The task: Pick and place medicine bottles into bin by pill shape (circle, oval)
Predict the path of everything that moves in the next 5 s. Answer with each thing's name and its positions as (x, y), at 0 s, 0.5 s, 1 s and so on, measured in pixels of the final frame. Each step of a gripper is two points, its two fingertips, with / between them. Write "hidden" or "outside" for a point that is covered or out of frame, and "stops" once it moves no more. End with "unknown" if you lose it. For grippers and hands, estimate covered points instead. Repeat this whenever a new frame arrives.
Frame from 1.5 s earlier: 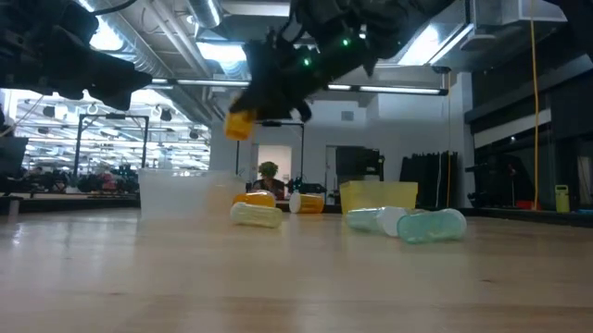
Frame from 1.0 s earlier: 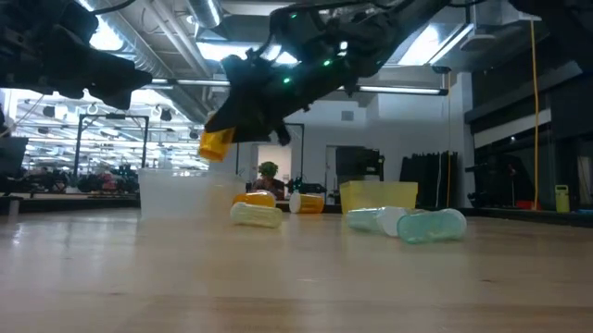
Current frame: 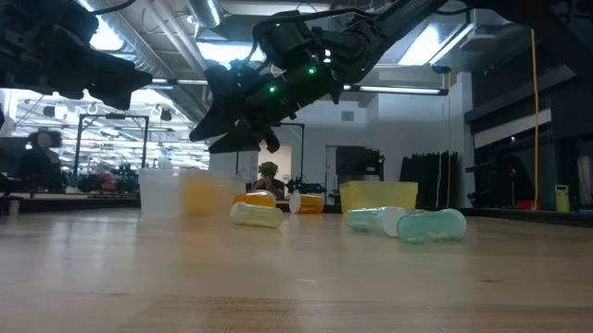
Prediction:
orange pill bottle: (255, 203) (255, 203) (255, 203) (255, 203) (259, 203) (263, 203) (268, 202) (266, 201) (259, 203) (263, 204) (267, 204)
robot's right gripper: (192, 138)/(210, 150) (252, 141)/(267, 150) (267, 156)/(290, 162) (258, 158)/(283, 165) (247, 183)/(274, 189) (253, 198)/(279, 202) (254, 206)/(271, 204) (270, 162)/(287, 164) (252, 187)/(278, 193) (247, 196)/(272, 200) (299, 220)/(317, 216)

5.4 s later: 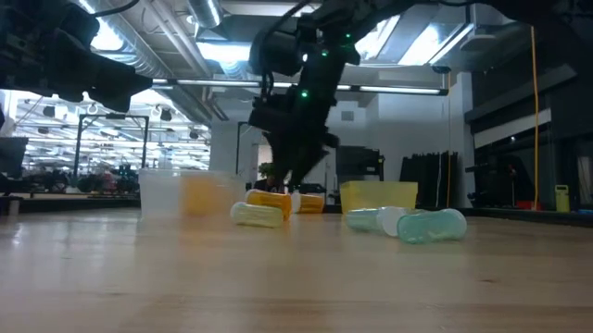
robot's right gripper: (275, 186)/(292, 187) (256, 196)/(270, 196) (294, 215)/(306, 212) (277, 196)/(288, 192) (268, 176)/(280, 175) (275, 179)/(286, 179) (266, 176)/(280, 176) (265, 176)/(283, 173) (262, 175)/(281, 174) stops

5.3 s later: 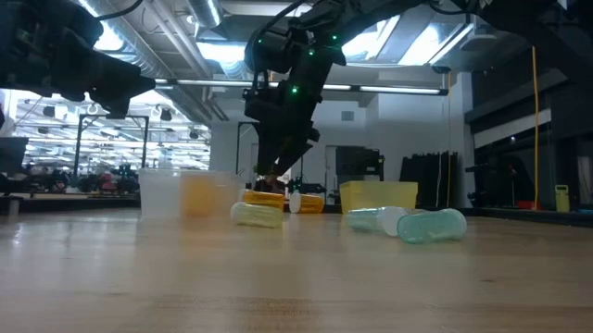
orange pill bottle: (262, 203) (262, 203) (262, 203) (262, 203) (262, 203) (262, 203) (269, 199) (255, 150) (241, 116) (235, 114) (220, 129)
robot's right gripper: (260, 174)/(279, 176) (256, 172)/(275, 174) (256, 172)/(275, 174) (257, 172)/(270, 175) (247, 195)/(259, 192) (240, 217)/(250, 210) (242, 215)/(249, 211) (256, 160)/(267, 156) (203, 129)/(218, 132) (231, 104)/(242, 114) (197, 116)/(211, 124)

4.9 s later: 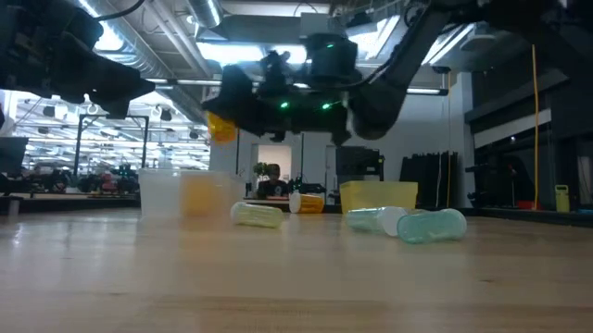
orange pill bottle: (221, 123) (218, 155) (217, 170) (216, 185) (215, 193) stops
orange pill bottle: (307, 203) (307, 203) (307, 203) (307, 203) (307, 203) (307, 203) (307, 203) (306, 200) (305, 193) (289, 171) (241, 131)
robot's right gripper: (205, 106)/(218, 114) (200, 140)/(214, 145) (199, 149)/(215, 155) (196, 149)/(218, 158) (226, 123)/(248, 135) (285, 139)/(301, 146) (299, 179)/(302, 177) (301, 201)/(298, 194) (315, 214)/(312, 210) (289, 175)/(290, 175) (231, 126)/(231, 136)

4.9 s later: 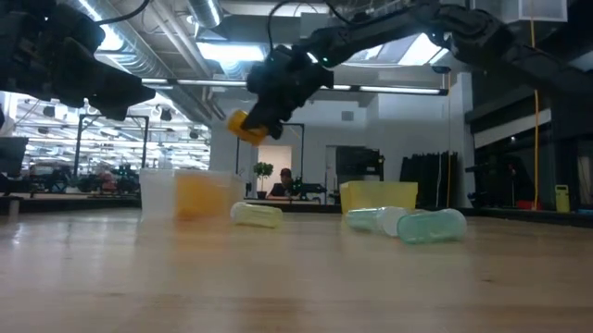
orange pill bottle: (247, 128) (215, 144) (273, 119) (331, 94) (296, 94) (209, 103) (193, 123) (180, 140) (172, 152) (169, 159) (168, 162)
robot's left gripper: (153, 93)/(141, 84) (151, 91)/(137, 82) (151, 91)/(137, 82) (151, 90)/(137, 80) (152, 86)/(138, 76) (153, 77)/(139, 66) stops
robot's right gripper: (242, 126)/(242, 137) (205, 152)/(214, 154) (248, 119)/(256, 121) (323, 106)/(332, 107) (280, 93)/(294, 103) (196, 100)/(213, 108) (157, 123)/(176, 129) (163, 136)/(184, 142) (153, 135)/(177, 141) (151, 137)/(175, 143) (151, 140)/(174, 149)

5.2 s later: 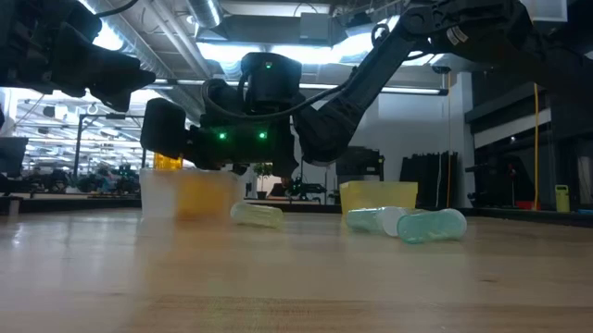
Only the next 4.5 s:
orange pill bottle: (168, 163) (177, 187) (181, 197) stops
pale yellow pill bottle: (257, 216) (257, 216) (257, 216) (257, 216) (257, 216) (257, 216) (257, 216) (258, 216) (266, 216) (329, 117)
robot's left gripper: (153, 77)/(139, 66) (153, 78)/(139, 67) (153, 79)/(139, 68) (153, 81)/(139, 71) (161, 102)/(154, 96) stops
robot's right gripper: (150, 140)/(174, 150) (144, 134)/(180, 147) (164, 96)/(200, 108) (302, 68)/(330, 69) (359, 68)/(383, 73) (282, 145)/(306, 152) (237, 212)/(267, 209) (238, 227)/(267, 221) (247, 223)/(264, 221) (303, 138)/(310, 135)

